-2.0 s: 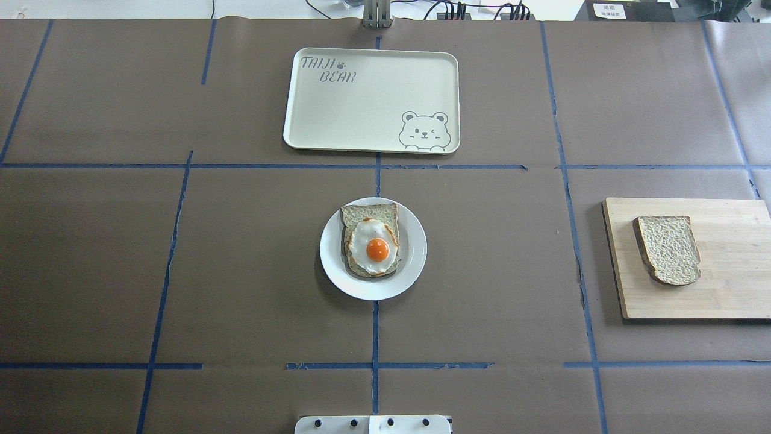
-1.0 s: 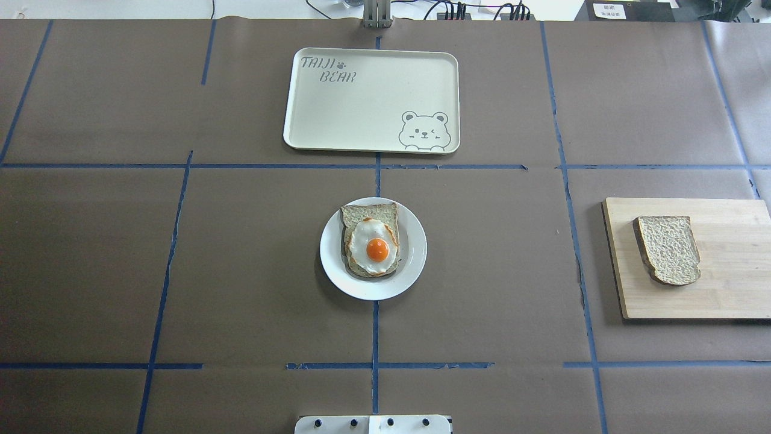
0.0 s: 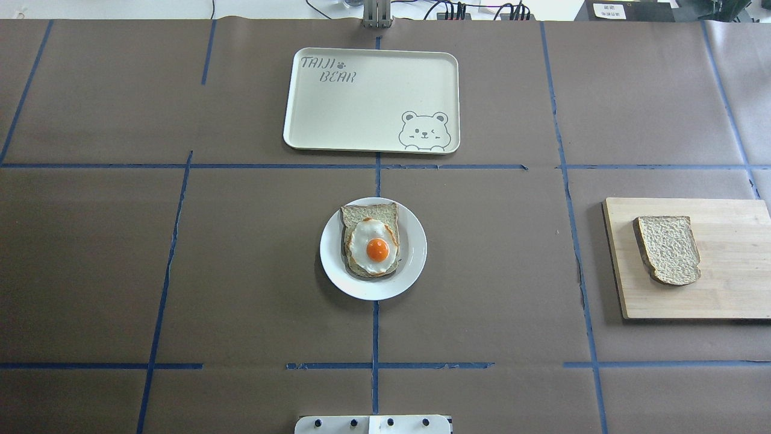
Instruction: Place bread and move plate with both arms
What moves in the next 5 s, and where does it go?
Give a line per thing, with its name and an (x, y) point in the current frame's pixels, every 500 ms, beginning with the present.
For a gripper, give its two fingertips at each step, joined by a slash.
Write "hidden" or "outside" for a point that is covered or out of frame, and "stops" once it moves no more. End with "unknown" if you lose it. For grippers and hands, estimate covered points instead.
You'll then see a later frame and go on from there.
plain bread slice: (667, 250) (667, 250) (667, 250) (667, 250) (667, 250) (666, 249) (658, 245) (648, 244) (619, 236) (552, 212) (480, 213)
robot's right gripper: outside outside (733, 242)/(765, 249) (693, 254)/(722, 260) (680, 263)/(706, 268) (679, 264)/(697, 268) (678, 262)/(685, 264) (676, 262)/(678, 262) (655, 253)/(657, 254) (571, 205)/(572, 205) (456, 196)/(456, 196)

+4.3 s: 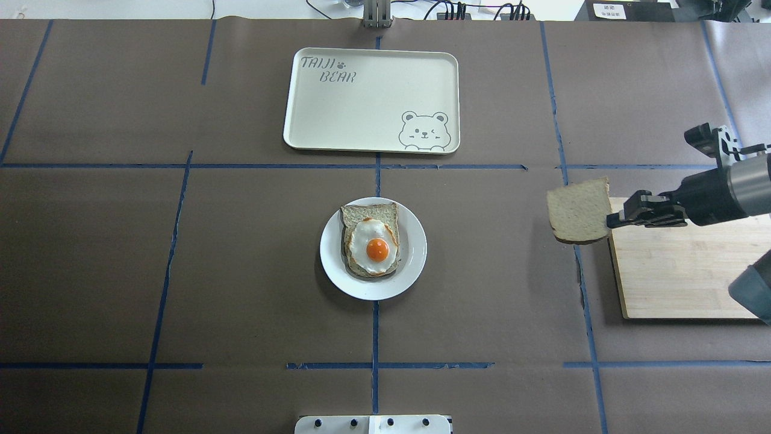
plain bread slice: (579, 212) (507, 213) (435, 214) (371, 216) (364, 221) (364, 228) (366, 236) stops
robot's right gripper: (608, 223)/(608, 223) (504, 192)/(504, 193) (411, 210)/(412, 210) (388, 230)/(388, 230) (378, 235)/(379, 235) (380, 245)/(381, 245) (384, 258)/(385, 258) (387, 260)/(387, 260) (382, 252)/(396, 252) (421, 208)/(460, 212) (544, 155)/(584, 152)

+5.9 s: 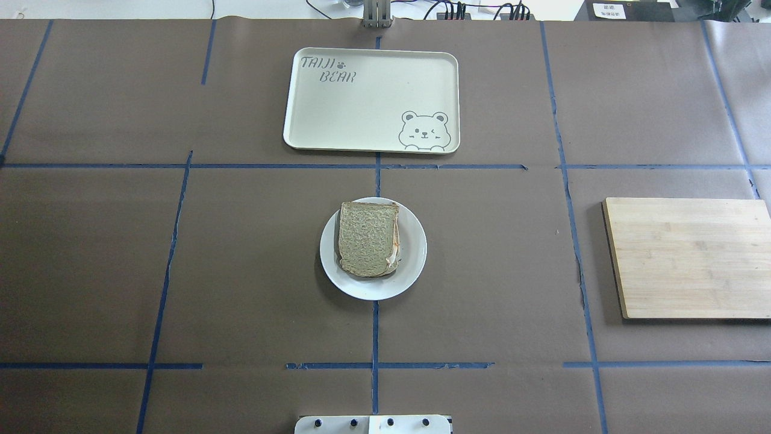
plain bread slice: (367, 239) (367, 239) (367, 239) (367, 239) (368, 238) (369, 237) (371, 237) (375, 236) (379, 227) (371, 170) (363, 111)
round white plate: (373, 248) (373, 248) (373, 248) (373, 248) (374, 248) (375, 247) (377, 247) (380, 246) (385, 238) (379, 181) (373, 121)
bread slice with fried egg: (371, 240) (371, 240) (371, 240) (371, 240) (371, 240) (372, 239) (373, 239) (377, 238) (381, 230) (374, 174) (367, 115)
robot's left gripper: outside (108, 195)/(147, 193) (230, 234)/(263, 222) (304, 256)/(329, 239) (325, 265)/(345, 250) (331, 262)/(341, 255) (338, 260)/(345, 255) (343, 258)/(347, 255) (350, 248)/(351, 247) (347, 207)/(348, 206) (344, 141)/(345, 139)

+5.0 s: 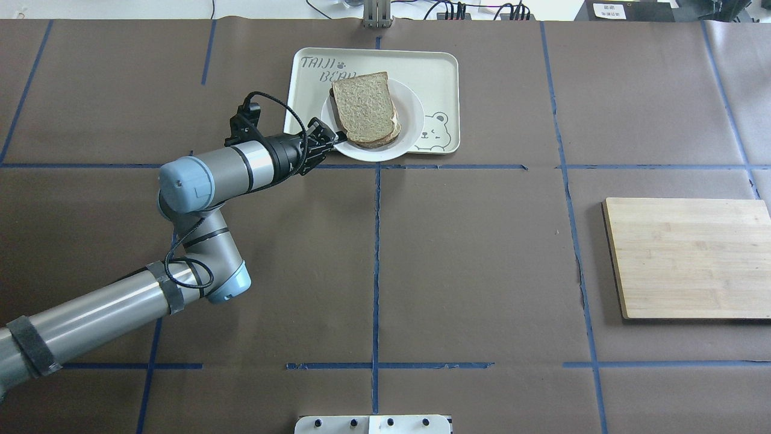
plain bread slice: (363, 107) (366, 101) (368, 95) stops
round white plate: (372, 118) (374, 112) (375, 106) stops
bread slice with fried egg: (366, 112) (369, 106) (371, 100) stops
robot's left gripper: (344, 139)/(345, 137) (352, 121)/(353, 119) (347, 115)/(351, 108) (315, 107)/(335, 75) (259, 102)/(292, 77) (140, 91)/(187, 94) outside outside outside outside outside

